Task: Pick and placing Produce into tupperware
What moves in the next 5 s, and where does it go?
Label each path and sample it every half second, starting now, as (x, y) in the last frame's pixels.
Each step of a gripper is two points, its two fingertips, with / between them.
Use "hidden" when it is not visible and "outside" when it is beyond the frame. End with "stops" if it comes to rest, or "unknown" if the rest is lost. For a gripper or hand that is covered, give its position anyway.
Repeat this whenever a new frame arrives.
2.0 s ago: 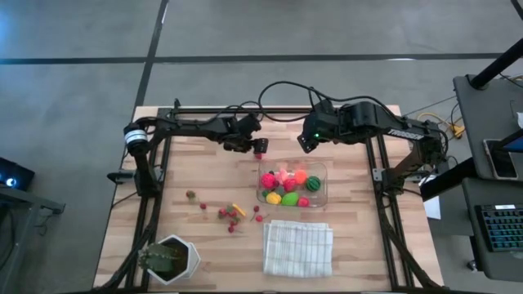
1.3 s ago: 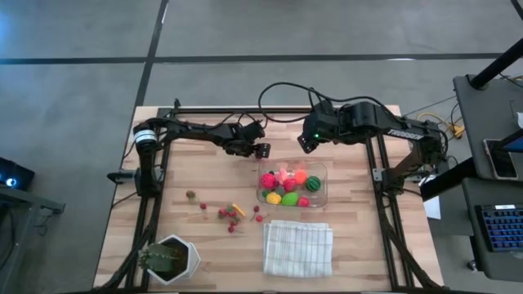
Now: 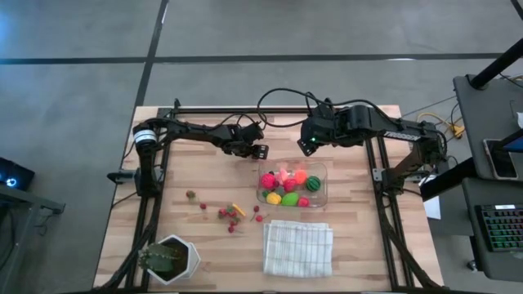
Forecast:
red strawberry: (257, 154) (256, 151) (260, 159) (266, 174) (271, 187) (274, 186) (276, 186) stops
robot's left gripper: (251, 154)/(258, 155) (253, 154)/(258, 155) (271, 146)/(275, 151) (283, 171)/(286, 176) (282, 176)/(285, 184) (259, 205)/(261, 214) (255, 221)/(256, 230) (259, 221)/(259, 230) (258, 218)/(258, 226) (262, 215)/(262, 224) (269, 208)/(270, 217)
robot's right gripper: (308, 135)/(325, 124) (308, 135)/(325, 124) (308, 135)/(325, 124) (308, 137)/(323, 126) (307, 144)/(322, 131) (308, 162)/(321, 146) (310, 176)/(323, 159) stops

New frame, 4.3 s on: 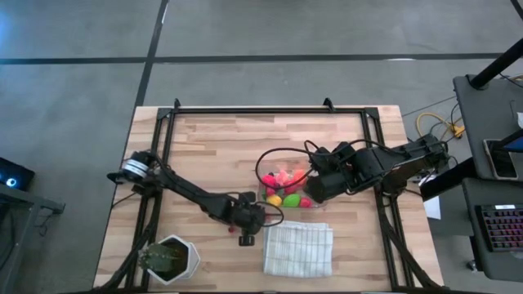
robot's left gripper: (259, 217)/(259, 226) (268, 211)/(268, 220) (269, 208)/(270, 217) (268, 212)/(268, 220) (269, 211)/(269, 220) (265, 208)/(265, 217) (264, 211)/(265, 220) stops

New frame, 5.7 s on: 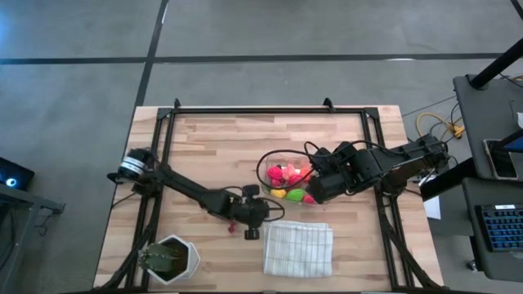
robot's left gripper: (265, 210)/(266, 216) (274, 172)/(276, 178) (280, 163)/(284, 169) (271, 162)/(275, 171) (251, 188)/(254, 197) (253, 199)/(255, 208) (256, 202)/(258, 212) (257, 201)/(259, 210) (256, 204)/(257, 207) (265, 183)/(266, 186) (283, 158)/(286, 166)
robot's right gripper: (312, 176)/(325, 160) (312, 175)/(325, 159) (317, 163)/(332, 149) (332, 146)/(347, 132) (345, 151)/(357, 139) (340, 158)/(348, 146) (340, 159)/(348, 147) (342, 160)/(351, 147) (346, 159)/(355, 147) stops

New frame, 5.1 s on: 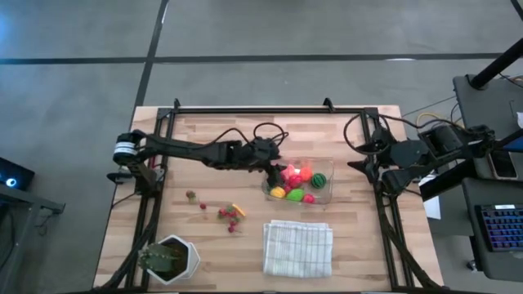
clear plastic container: (298, 179) (298, 179) (298, 179) (298, 179) (298, 179) (298, 179) (297, 179) (297, 179) (297, 179) (295, 179) (286, 180)
red strawberry: hidden (282, 181) (282, 181) (282, 181) (282, 181) (282, 181) (281, 181) (281, 181) (281, 181) (279, 181) (271, 180)
bright red cherry: (287, 189) (287, 189) (287, 189) (287, 189) (287, 189) (287, 189) (286, 189) (286, 189) (286, 189) (284, 189) (275, 189)
robot's left gripper: (281, 158)/(286, 166) (276, 165)/(282, 175) (269, 176)/(275, 187) (269, 177)/(275, 188) (269, 177)/(274, 188) (256, 179)/(262, 189) (242, 179)/(252, 185) (265, 177)/(272, 185) (265, 157)/(273, 166) (262, 166)/(269, 175) (250, 167)/(257, 176)
robot's right gripper: (348, 163)/(355, 150) (350, 172)/(348, 157) (339, 179)/(336, 164) (336, 169)/(334, 156) (331, 173)/(329, 161) (326, 173)/(327, 162) stops

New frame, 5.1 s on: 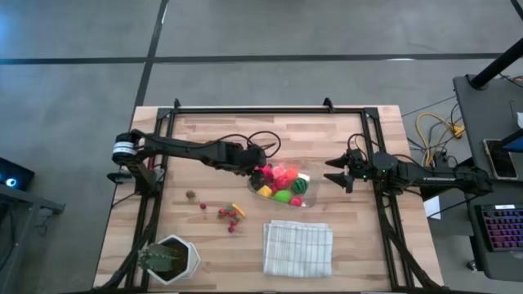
dark red cherry: (266, 182) (277, 184) stops
robot's left gripper: (254, 164)/(261, 173) (226, 167)/(233, 177) (194, 181)/(206, 186) (202, 188)/(214, 190) (181, 192)/(194, 194) (186, 199)/(199, 199) (184, 199)/(196, 197) (182, 195)/(194, 193) (184, 196)/(195, 194) (193, 194)/(199, 192) (272, 163)/(277, 168)

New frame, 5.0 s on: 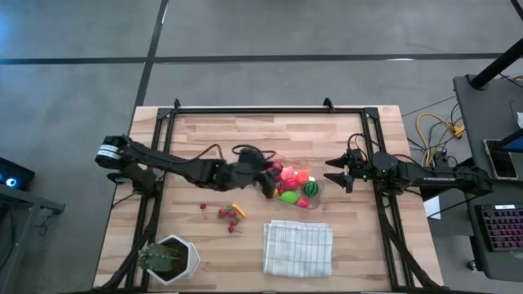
clear plastic container: (288, 180) (288, 180) (286, 180) (282, 181) (228, 189) (205, 192) (206, 191) (215, 190) (230, 186) (245, 183) (248, 182)
red strawberry: (276, 178) hidden hidden hidden hidden (192, 187) (193, 187) (195, 187) hidden hidden hidden
bright red cherry: (281, 189) (281, 189) (279, 190) (276, 190) (221, 197) (198, 201) (199, 201) (201, 200) hidden hidden hidden
dark red cherry: (278, 185) (278, 185) hidden hidden hidden (195, 196) (197, 196) (199, 195) hidden hidden hidden
small yellow banana: (239, 210) (239, 210) (239, 210) (239, 210) (234, 217) (225, 223) stops
strawberry cluster: (229, 215) (229, 215) (229, 215) (229, 215) (226, 220) (220, 227) stops
red cherry: (203, 206) (203, 206) (203, 206) (203, 206) (201, 208) (195, 215) stops
red cherry: (231, 229) (231, 229) (231, 229) (231, 229) (232, 234) (236, 241) stops
robot's left gripper: (276, 163)/(280, 168) (286, 174)/(290, 177) (283, 174)/(289, 176) (277, 182)/(289, 187) (226, 179)/(241, 186) (222, 177)/(237, 183) (225, 184)/(230, 187) (263, 184)/(264, 184) (282, 151)/(282, 151) (261, 190)/(261, 191) (215, 217)/(215, 217)

